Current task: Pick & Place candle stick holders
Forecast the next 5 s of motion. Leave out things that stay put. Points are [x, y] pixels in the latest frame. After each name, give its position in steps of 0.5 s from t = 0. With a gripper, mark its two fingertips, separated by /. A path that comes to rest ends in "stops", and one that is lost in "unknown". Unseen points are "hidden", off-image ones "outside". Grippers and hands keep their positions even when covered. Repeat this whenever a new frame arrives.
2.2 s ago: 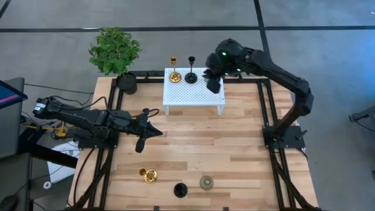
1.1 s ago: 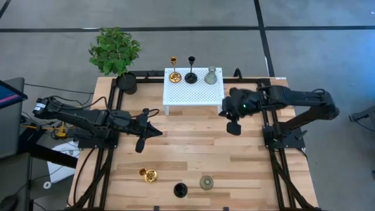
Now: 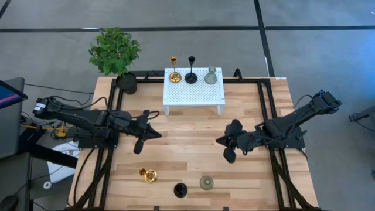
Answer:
robot's left gripper: [160, 135]/[160, 135] [149, 139]/[149, 139] [130, 144]/[130, 144] [136, 157]/[136, 157] [137, 163]/[137, 163] [139, 166]/[138, 166] [143, 167]/[142, 167] [147, 165]/[144, 170] [149, 166]/[144, 175] [150, 171]/[145, 179] [151, 174]/[147, 180]
robot's right gripper: [216, 141]/[216, 141] [216, 141]/[216, 141] [215, 130]/[215, 130] [214, 128]/[214, 128] [214, 129]/[214, 129] stops

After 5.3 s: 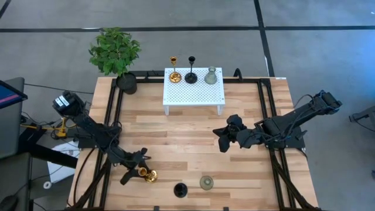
gold candlestick holder: [149, 175] [150, 172] [154, 166] [160, 142] [166, 113] [170, 98] [174, 83] stops
robot's left gripper: [151, 175]/[148, 180] [152, 173]/[152, 174] [156, 169]/[156, 170] [159, 148]/[158, 149] [166, 109]/[166, 109] [176, 87]/[176, 88] [174, 80]/[175, 80] [175, 80]/[176, 81] [173, 78]/[176, 81] [165, 79]/[170, 84] [158, 109]/[159, 114]

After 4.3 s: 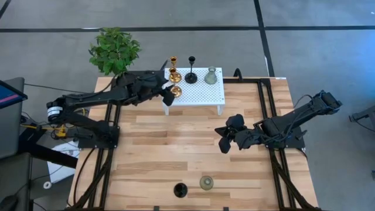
robot's left gripper: [168, 79]/[173, 84] [159, 94]/[161, 100] [154, 122]/[154, 122] [150, 133]/[150, 133] [152, 143]/[152, 143] [163, 168]/[163, 168] [172, 186]/[172, 186] [171, 194]/[171, 194] [175, 192]/[175, 192] [178, 187]/[175, 193] [181, 187]/[177, 196]
robot's right gripper: [215, 130]/[215, 130] [215, 130]/[215, 130] [211, 137]/[211, 137] [198, 165]/[198, 165] [194, 166]/[194, 166] [203, 151]/[203, 151] [209, 147]/[209, 147] stops

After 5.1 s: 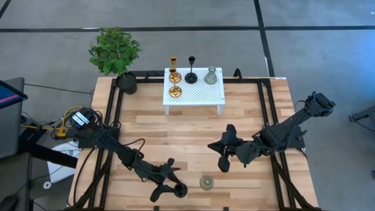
black candlestick holder: [180, 190] [180, 190] [181, 191] [184, 194] [184, 194] [184, 194] [184, 194] [184, 194] [183, 191] [181, 186] [180, 181]
robot's left gripper: [181, 188]/[177, 195] [180, 189]/[178, 194] [180, 190]/[178, 193] [180, 190]/[180, 190] [178, 194]/[177, 195] [174, 202]/[174, 202] [175, 199]/[175, 199] [180, 193]/[179, 196] [185, 192]/[182, 202] [187, 197]/[186, 200] [184, 180]/[184, 180]

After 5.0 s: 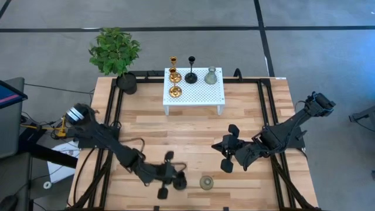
black candlestick holder: [180, 181] [185, 145] [188, 137] [188, 136] [187, 134] [188, 128] [190, 108] [190, 91] [191, 85] stops
robot's left gripper: [184, 180]/[184, 180] [186, 137]/[186, 138] [188, 131]/[188, 131] [188, 130]/[188, 131] [187, 126]/[187, 129] [182, 121]/[183, 128] [168, 125]/[168, 131] [165, 133]/[165, 136] stops
robot's right gripper: [212, 147]/[212, 147] [205, 141]/[205, 141] [188, 139]/[189, 136] [184, 137]/[186, 131] [185, 134]/[185, 134] [185, 129]/[185, 129] [187, 110]/[187, 110] [188, 88]/[188, 88] [188, 85]/[188, 85] [189, 83]/[189, 83] [186, 87]/[190, 84]

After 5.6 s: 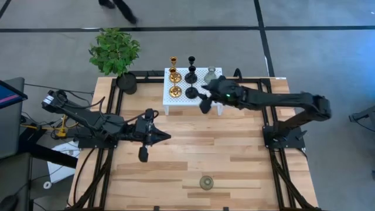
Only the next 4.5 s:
robot's left gripper: [165, 136]/[165, 136] [165, 151]/[165, 151] stops
robot's right gripper: [196, 92]/[200, 86] [217, 129]/[218, 125] [218, 158]/[218, 158] [218, 164]/[218, 164] [216, 173]/[216, 173] [214, 180]/[214, 180] [210, 176]/[211, 174] [210, 182]/[214, 176] [211, 183]/[213, 179] [213, 180]/[213, 179]

